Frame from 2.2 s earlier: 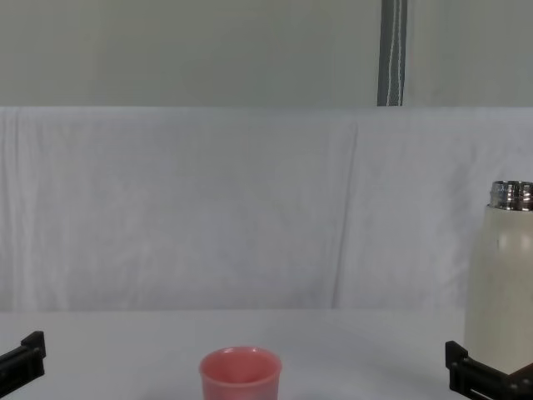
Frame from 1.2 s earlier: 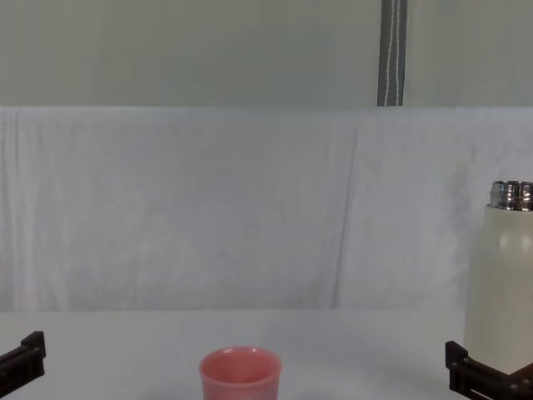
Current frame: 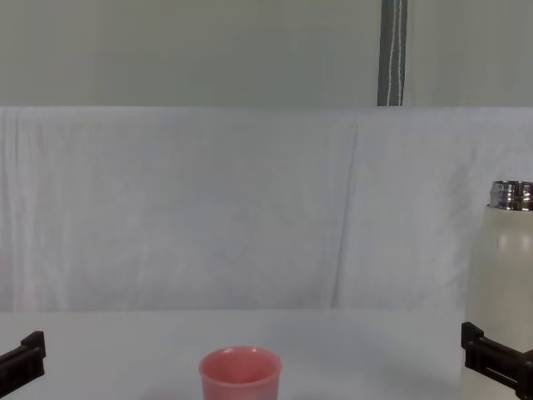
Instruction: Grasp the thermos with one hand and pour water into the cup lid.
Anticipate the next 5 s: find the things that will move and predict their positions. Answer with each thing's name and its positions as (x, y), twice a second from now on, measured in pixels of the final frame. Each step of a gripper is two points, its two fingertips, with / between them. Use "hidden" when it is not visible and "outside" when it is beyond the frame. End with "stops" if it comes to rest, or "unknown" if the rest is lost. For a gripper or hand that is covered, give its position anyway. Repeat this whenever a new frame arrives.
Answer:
cream thermos with steel neck: (507, 302) (507, 302) (507, 302) (507, 302) (507, 302) (507, 302) (507, 302) (507, 302) (508, 302) (502, 290) (486, 267)
robot's right gripper: (464, 322)/outside (478, 312)/outside (484, 308)/outside (484, 308)/outside (481, 309)/outside (471, 306)/outside (464, 302)/(531, 298) (462, 301)/(528, 297) (465, 300)/(527, 297) (461, 289)/(523, 281) (444, 267)/(504, 247)

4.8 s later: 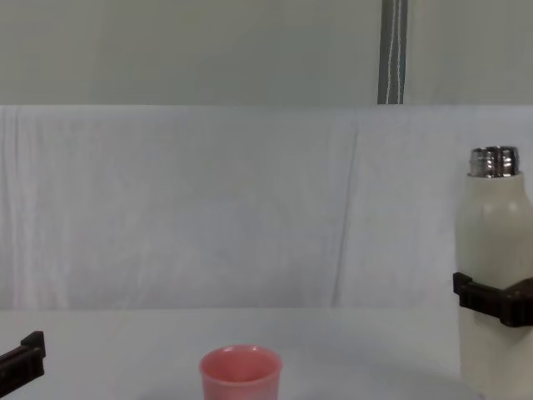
cream thermos with steel neck: (496, 278) (470, 251) (447, 231) (425, 228) (403, 234) (379, 253) (364, 279) (361, 302) stops
robot's right gripper: (454, 272)/(516, 260) (430, 259)/(487, 230) (410, 250)/(458, 203) (394, 253)/(433, 193) (375, 265)/(405, 196) (351, 290)/(372, 216) (346, 320)/(357, 242) (348, 341)/(356, 264) (352, 341)/(357, 264) (352, 335)/(357, 260) (351, 337)/(353, 262)

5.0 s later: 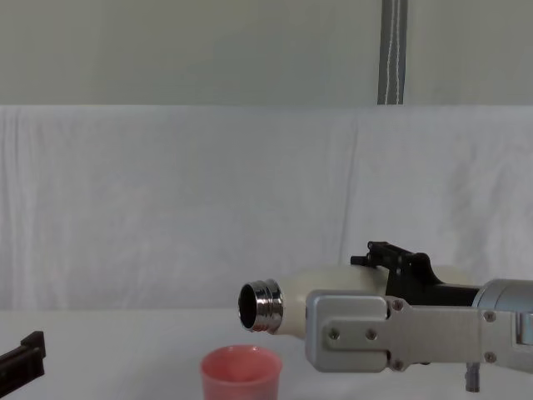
cream thermos with steel neck: (359, 302) (361, 302) (362, 300) (361, 292) (360, 288) (359, 289) (360, 290) (361, 289) (362, 285) (365, 282) (367, 280)
robot's right gripper: (351, 337)/(353, 262) (354, 336)/(354, 261) (356, 332)/(354, 258) (356, 324)/(353, 250) (354, 321)/(352, 246) (354, 321)/(352, 246) (355, 322)/(353, 247) (356, 321)/(352, 247) (358, 318)/(353, 244) (361, 314)/(357, 240) (361, 313)/(357, 239)

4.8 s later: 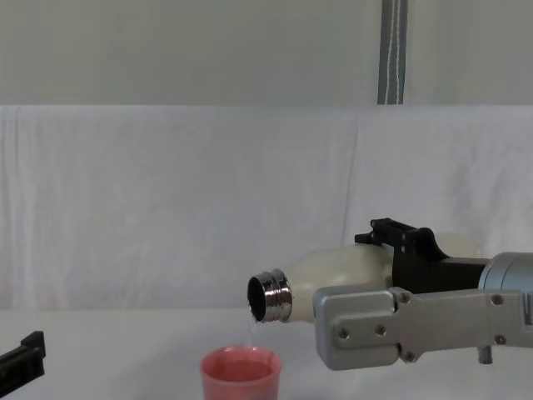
cream thermos with steel neck: (367, 281) (366, 279) (366, 269) (376, 249) (405, 235) (451, 234) (496, 233) (512, 264) (521, 284) (522, 295) (518, 298)
robot's right gripper: (362, 313)/(358, 239) (358, 313)/(359, 238) (353, 309)/(360, 235) (348, 277)/(379, 210) (366, 249)/(415, 200) (407, 233)/(465, 203) (454, 235)/(517, 219) (476, 258)/outside (481, 285)/outside (479, 295)/outside (475, 299)/outside

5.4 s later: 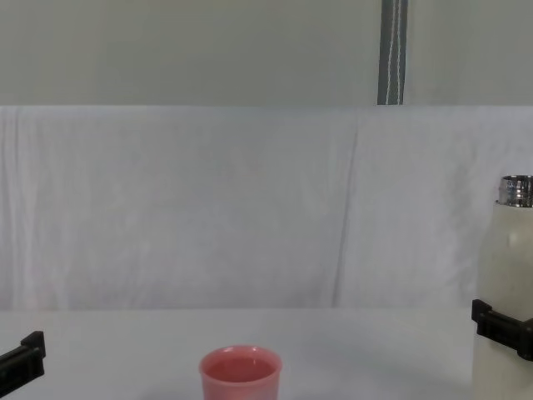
robot's right gripper: (474, 300)/outside (474, 301)/outside (474, 301)/outside (473, 301)/outside (472, 301)/outside (474, 300)/outside (476, 299)/outside (488, 303)/outside (499, 307)/outside (500, 303)/outside (477, 325)/outside

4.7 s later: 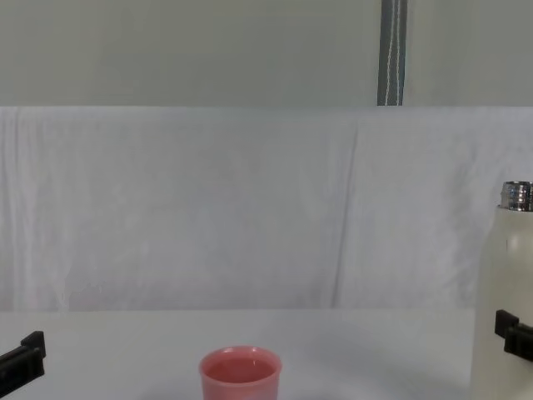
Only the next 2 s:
robot's right gripper: (497, 311)/outside (461, 337)/outside (440, 357)/(512, 345) (426, 366)/(498, 353) (424, 368)/(496, 354)

